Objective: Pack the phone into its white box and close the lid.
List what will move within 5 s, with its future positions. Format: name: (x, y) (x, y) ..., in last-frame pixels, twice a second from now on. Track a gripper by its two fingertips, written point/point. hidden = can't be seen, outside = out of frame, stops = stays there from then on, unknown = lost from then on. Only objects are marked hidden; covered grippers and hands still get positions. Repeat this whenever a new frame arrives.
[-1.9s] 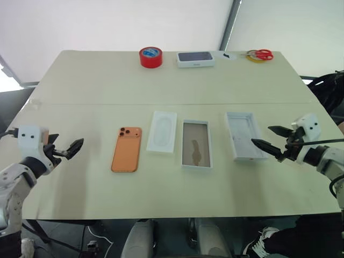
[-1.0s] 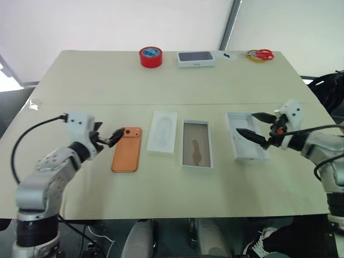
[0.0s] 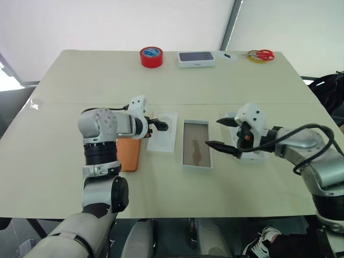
white insert tray: (162, 132) (166, 132) (150, 125) (131, 117) (148, 123) (165, 128) (175, 133) (175, 137) (175, 140) stops
white box base with brown interior: (197, 145) (196, 145) (191, 143) (182, 143) (180, 141) (177, 139) (175, 138) stops
left gripper: (168, 128)/(152, 132) (161, 130)/(159, 131) (144, 123)/(142, 125) (124, 116)/(123, 118) (140, 121)/(139, 123) (156, 125)/(155, 128) (166, 128)/(164, 132) (168, 128)/(165, 131) (169, 128)/(167, 131) (142, 141)/(130, 132) (137, 163)/(125, 150)
right gripper: (205, 142)/(217, 121) (207, 169)/(213, 146) (197, 168)/(204, 151) (184, 167)/(192, 155) (189, 160)/(196, 144) (194, 153)/(200, 133) (197, 149)/(203, 127) (196, 147)/(203, 126) (196, 146)/(204, 125) (178, 127)/(180, 122) (169, 128)/(170, 126)

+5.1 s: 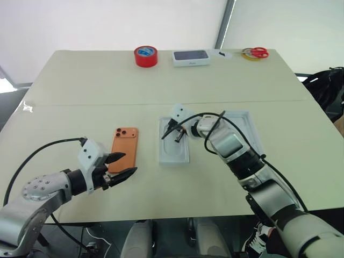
orange phone: (124, 150) (124, 150) (124, 150) (126, 150) (128, 148) (126, 148) (128, 146) (144, 135) (174, 124) (176, 129) (178, 134)
left gripper: (137, 168)/(126, 154) (134, 160)/(121, 154) (131, 152)/(116, 153) (134, 150)/(117, 154) (138, 152)/(124, 154) (135, 145)/(123, 150) (128, 144)/(123, 147) (140, 133)/(137, 135) (170, 120)/(167, 122) (175, 123)/(168, 127) (180, 125)/(169, 132)
right gripper: (168, 129)/(169, 127) (154, 138)/(155, 136) (141, 148)/(141, 146) (135, 152)/(135, 150) (135, 153)/(135, 151) (137, 152)/(137, 150) (145, 144)/(145, 142) (171, 131)/(171, 129) (219, 127)/(220, 126) (219, 130)/(219, 128) (218, 132)/(219, 130)

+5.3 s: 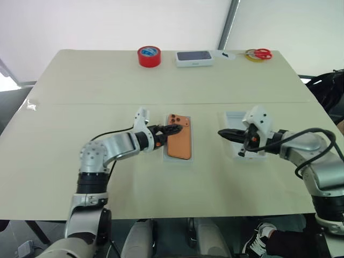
orange phone: (179, 137) (179, 137) (183, 138) (208, 145) (226, 151) stops
white insert tray: (178, 138) (180, 138) (183, 138) (208, 145) (226, 152) stops
white box base with brown interior: (178, 140) (180, 140) (184, 140) (209, 147) (226, 153) stops
white box lid with orange phone picture: (246, 136) (246, 136) (248, 136) (253, 137) (257, 137) (257, 136) (256, 136) (256, 136) (245, 108) (210, 119) (197, 138)
left gripper: (183, 127)/(170, 135) (158, 132)/(153, 136) (163, 138)/(161, 140) (193, 146)/(192, 147) (209, 149)/(207, 151) (187, 143)/(186, 144) (184, 153)/(183, 154) (187, 158)/(186, 159) (175, 149)/(173, 150) (167, 138)/(166, 140) (183, 137)/(182, 139)
right gripper: (218, 133)/(218, 132) (204, 136)/(205, 135) (199, 138)/(199, 137) (221, 144)/(222, 143) (241, 151)/(241, 150) (245, 148)/(252, 138) (242, 141)/(246, 126) (239, 137)/(245, 130) (233, 108)/(238, 107) (204, 116)/(207, 118) (198, 123)/(201, 125)

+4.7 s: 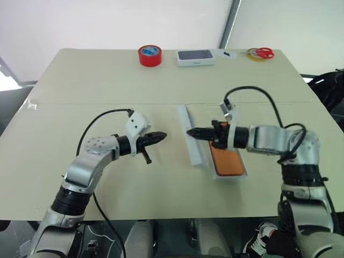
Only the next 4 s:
white box lid with orange phone picture: (191, 135) (200, 140) (217, 146) (217, 146) (220, 146) (228, 149) (228, 150) (226, 151) (225, 152)
left gripper: (167, 134)/(166, 136) (194, 139)/(193, 141) (212, 144)/(210, 146) (190, 139)/(189, 141) (201, 146)/(200, 147) (210, 151)/(209, 152) (210, 147)/(209, 148) (208, 142)/(207, 144) (207, 138)/(206, 139)
right gripper: (187, 132)/(189, 134) (206, 118)/(209, 120) (242, 121)/(243, 123) (239, 134)/(240, 133) (234, 140)/(235, 139) (241, 147)/(242, 146) (240, 150)/(240, 148) (237, 153)/(238, 152) (234, 157)/(235, 155)

